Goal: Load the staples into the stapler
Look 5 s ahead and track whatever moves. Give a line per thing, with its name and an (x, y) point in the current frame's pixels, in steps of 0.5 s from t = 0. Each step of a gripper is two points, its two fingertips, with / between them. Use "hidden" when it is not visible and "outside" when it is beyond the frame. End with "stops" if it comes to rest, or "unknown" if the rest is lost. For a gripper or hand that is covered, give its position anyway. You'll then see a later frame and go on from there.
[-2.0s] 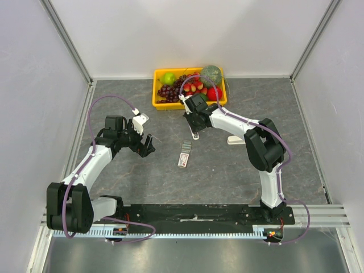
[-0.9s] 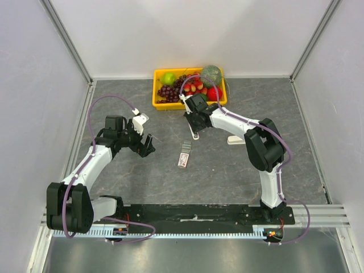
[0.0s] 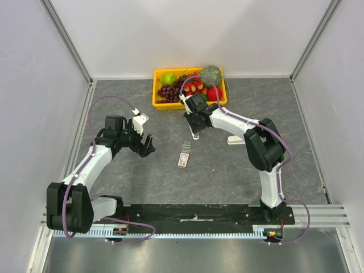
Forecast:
robot's right gripper: (193, 130)/(196, 129) (193, 131)/(196, 129) (194, 130)/(198, 128) (193, 131)/(197, 128) (198, 130)/(201, 127) (199, 125)/(202, 120) (201, 128)/(203, 124) (205, 121)/(206, 115) (208, 126)/(208, 120) (200, 136)/(199, 131) (197, 140)/(196, 134)

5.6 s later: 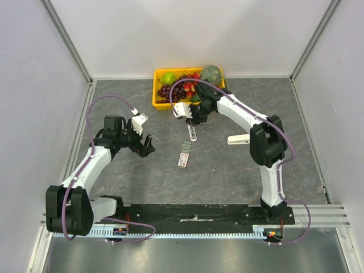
robot's right gripper: (193, 126)/(191, 119) (193, 132)/(191, 125) (192, 136)/(190, 130) (191, 136)/(190, 129) (191, 133)/(190, 126) (191, 134)/(190, 126) (191, 135)/(190, 127) (191, 133)/(190, 128) (190, 134)/(189, 127) stops

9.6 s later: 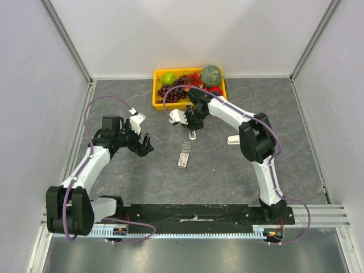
robot's right gripper: (190, 131)/(190, 131) (189, 125)/(189, 125) (195, 123)/(204, 106) (188, 123)/(201, 115) (190, 130)/(198, 126) (195, 129)/(199, 125) (199, 128)/(201, 125) (197, 129)/(199, 126) (197, 130)/(199, 126) (199, 129)/(200, 128) (201, 127)/(201, 127)

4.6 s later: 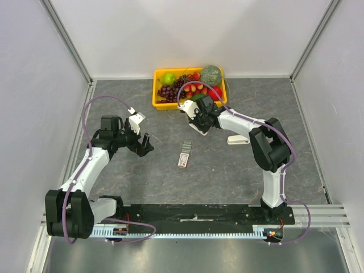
robot's right gripper: (199, 129)/(200, 128) (201, 127)/(201, 127) (200, 123)/(200, 123) (201, 128)/(201, 128) (203, 126)/(203, 126) (206, 122)/(206, 122) (211, 146)/(211, 146) (211, 149)/(211, 149) (210, 152)/(210, 150) (207, 155)/(207, 149) (206, 140)/(208, 133)

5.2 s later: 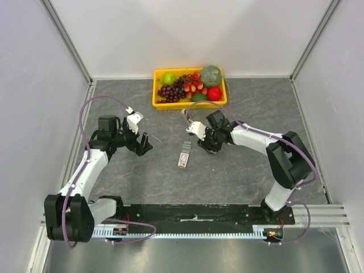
robot's right gripper: (207, 152)/(209, 146) (209, 155)/(211, 149) (211, 152)/(212, 150) (212, 149)/(212, 148) (204, 128)/(204, 127) (206, 127)/(206, 126) (203, 124)/(204, 123) (204, 126)/(204, 125) (204, 126)/(204, 125) (204, 124)/(204, 123) (206, 128)/(206, 127)

